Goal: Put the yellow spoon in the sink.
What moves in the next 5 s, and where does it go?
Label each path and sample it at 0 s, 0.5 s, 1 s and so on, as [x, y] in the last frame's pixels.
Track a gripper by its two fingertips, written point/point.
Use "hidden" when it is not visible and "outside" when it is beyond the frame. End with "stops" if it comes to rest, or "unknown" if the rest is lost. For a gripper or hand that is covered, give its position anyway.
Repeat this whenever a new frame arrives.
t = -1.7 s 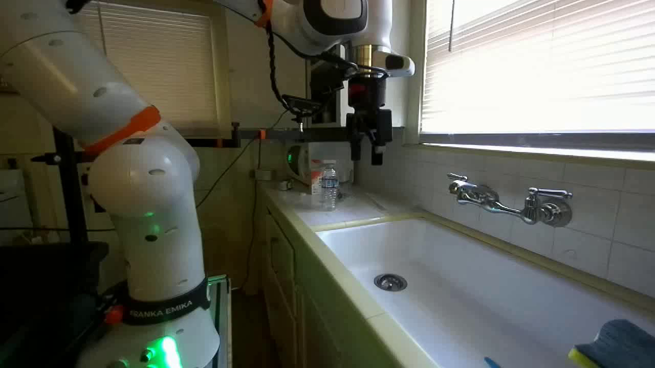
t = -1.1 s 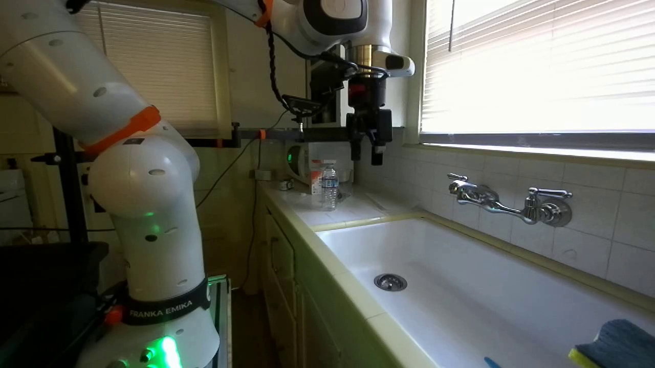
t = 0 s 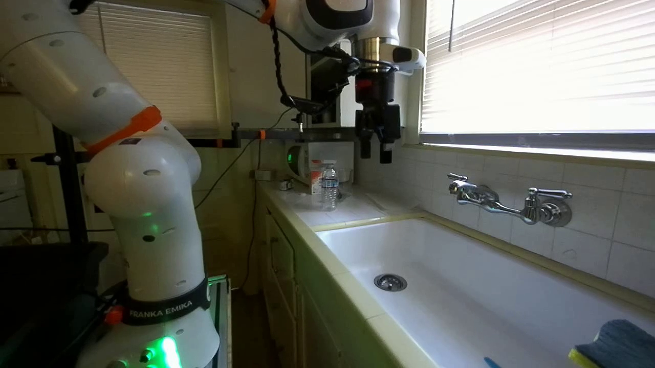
gripper: [386, 164]/[367, 160] [451, 154]/[428, 147] [476, 157]/[449, 150] [548, 174]/[521, 159] [647, 205]/[622, 181] outside outside outside outside outside outside

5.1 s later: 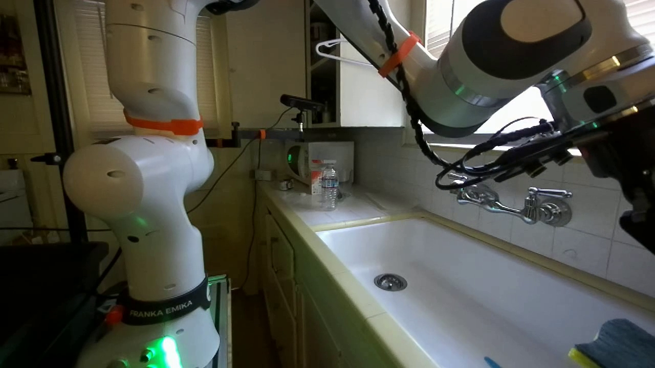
yellow plastic spoon: hidden hidden hidden [596, 174] [534, 199] [510, 227] [495, 253] [490, 265] [488, 273] [490, 292] [494, 315]
gripper: outside outside outside [580, 155]/[579, 154] [528, 185]/[528, 184] [508, 218]/[508, 217] [494, 244]/[494, 243] [491, 259]/[491, 258] [491, 260]/[491, 259] [488, 285]/[488, 283] [496, 310]/[496, 308]

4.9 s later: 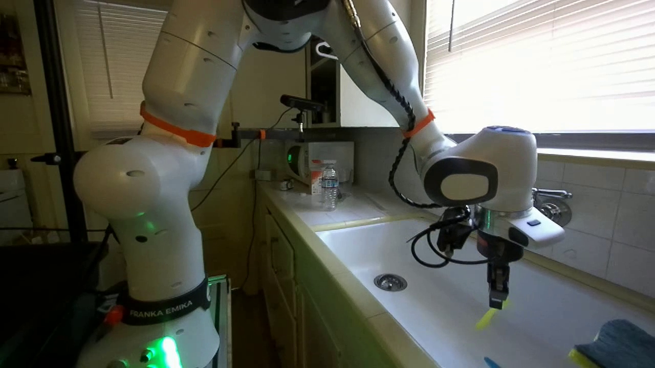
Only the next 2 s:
yellow plastic spoon: [492, 313] [502, 329] [512, 346] [483, 363] [483, 363]
gripper: [494, 306]/[494, 304] [508, 333]/[507, 331] [517, 342]/[517, 337] [516, 357]/[513, 333] [520, 345]/[518, 313]

